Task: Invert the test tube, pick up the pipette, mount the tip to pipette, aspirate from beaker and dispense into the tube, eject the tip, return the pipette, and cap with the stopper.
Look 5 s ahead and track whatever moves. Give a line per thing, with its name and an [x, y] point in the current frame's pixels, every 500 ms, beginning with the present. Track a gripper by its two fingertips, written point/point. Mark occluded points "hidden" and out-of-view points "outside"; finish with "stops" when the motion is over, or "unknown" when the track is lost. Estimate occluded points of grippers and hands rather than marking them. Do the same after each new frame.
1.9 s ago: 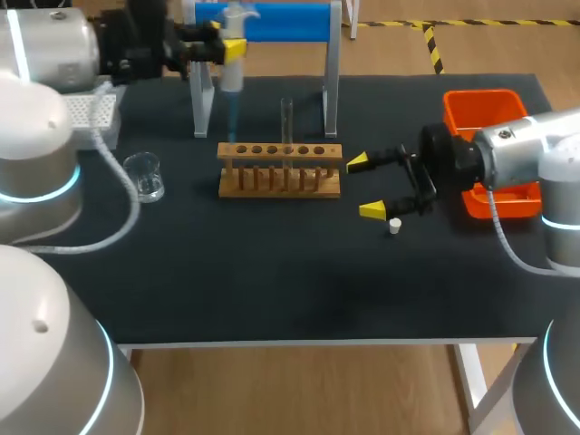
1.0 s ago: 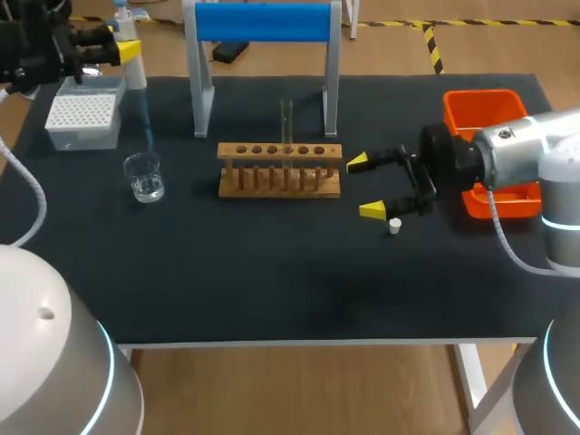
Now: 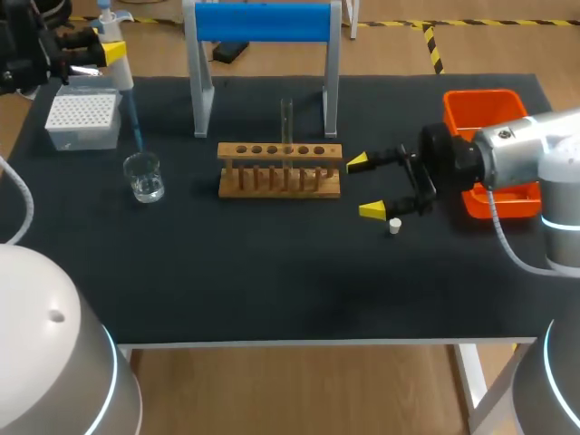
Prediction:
white pipette with blue tip: [121, 71] [120, 71] [120, 71] [120, 71] [120, 71] [120, 71] [120, 71] [120, 71] [119, 75] [118, 80] [120, 90]
robot's left gripper: [120, 36]/[124, 44] [119, 36]/[124, 44] [119, 36]/[124, 44] [119, 36]/[124, 44] [119, 36]/[124, 44] [119, 36]/[124, 44] [119, 36]/[124, 44] [119, 36]/[124, 44] [119, 36]/[124, 44] [119, 42]/[124, 50] [118, 56]/[123, 63]
robot's right gripper: [356, 209]/[344, 172] [356, 209]/[344, 172] [347, 206]/[336, 169] [292, 206]/[289, 168] [255, 213]/[261, 176] [233, 221]/[244, 183] [219, 221]/[233, 185] [212, 221]/[227, 184] stops

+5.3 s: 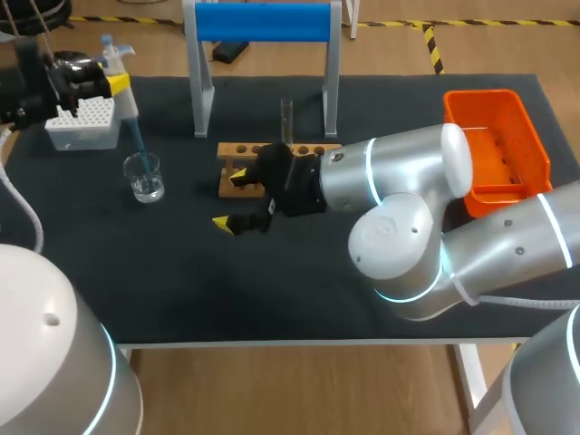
white pipette with blue tip: [124, 102] [123, 111] [122, 115] [123, 117] [125, 120] stops
robot's left gripper: [123, 69]/[128, 76] [122, 77]/[127, 85] [121, 83]/[126, 90] [122, 85]/[128, 92] [124, 87]/[130, 95] stops
robot's right gripper: [213, 221]/[228, 185] [213, 221]/[228, 185] [213, 222]/[227, 185] [213, 221]/[227, 185] [213, 221]/[227, 185] [213, 221]/[227, 185] [213, 222]/[227, 185] [213, 222]/[227, 185] [213, 222]/[227, 185] [210, 225]/[224, 187] [214, 213]/[226, 172]

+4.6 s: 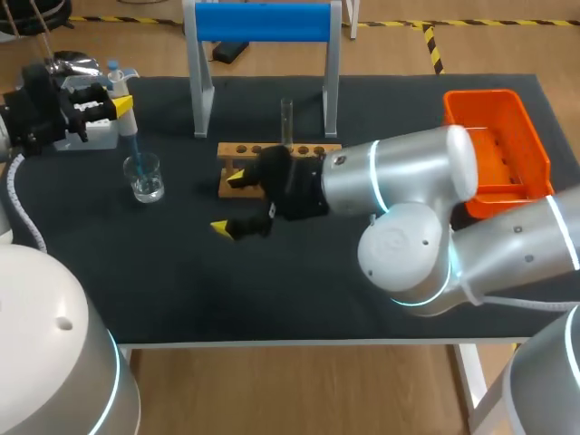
robot's right gripper: [211, 226]/[224, 187] [216, 206]/[227, 166] [237, 155]/[244, 114] [249, 93]/[249, 63] [199, 59]/[199, 57] [159, 48]/[159, 47] [137, 51]/[137, 51] [120, 56]/[120, 56] [112, 57]/[112, 56] [105, 58]/[105, 58] [105, 61]/[105, 61]

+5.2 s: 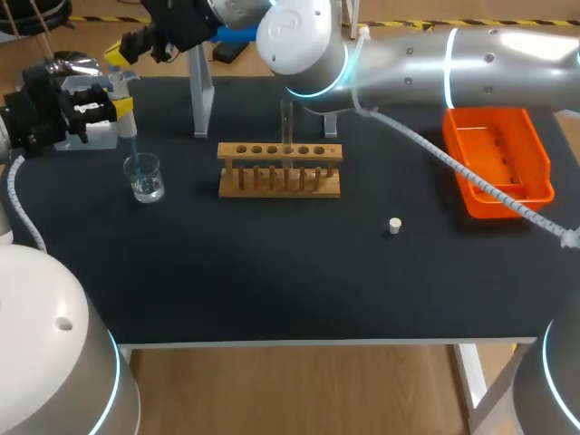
robot's right gripper: [106, 62]/[106, 62] [106, 66]/[106, 66] [107, 71]/[107, 71] [105, 62]/[106, 61] [140, 54]/[144, 29] [221, 73]/[218, 40] [292, 83]/[285, 50] [313, 105]/[306, 73] [312, 121]/[307, 89] [309, 133]/[302, 100] [303, 143]/[295, 110]

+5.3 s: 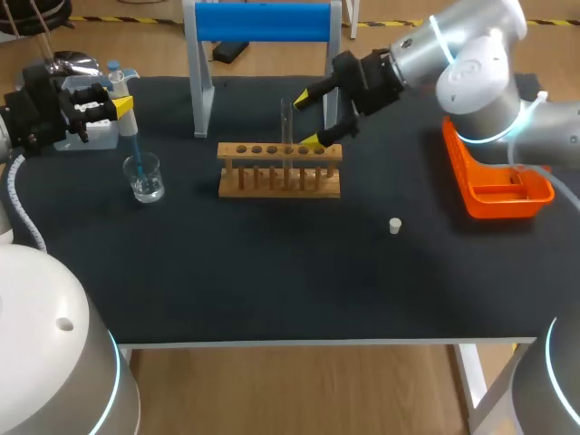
white pipette with blue tip: [126, 122] [126, 122] [126, 122] [126, 122] [127, 121] [126, 114] [126, 103] [130, 92] [147, 71] [187, 39] [234, 11]
robot's left gripper: [125, 90]/[131, 98] [125, 90]/[131, 98] [125, 90]/[131, 98] [125, 90]/[131, 98] [125, 90]/[131, 98] [125, 82]/[131, 91] [124, 69]/[130, 78] [131, 62]/[137, 71] [145, 36]/[152, 46] outside/[195, 2] outside
robot's right gripper: [300, 145]/[293, 111] [292, 145]/[286, 111] [284, 141]/[279, 107] stops

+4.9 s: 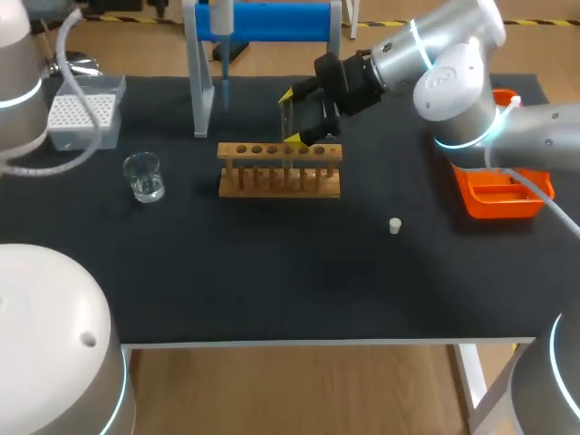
white pipette with blue tip: [222, 16] [254, 2] [262, 1] [263, 1] [263, 1] [263, 1] [263, 1] [266, 1] [276, 0] [288, 1] [290, 3]

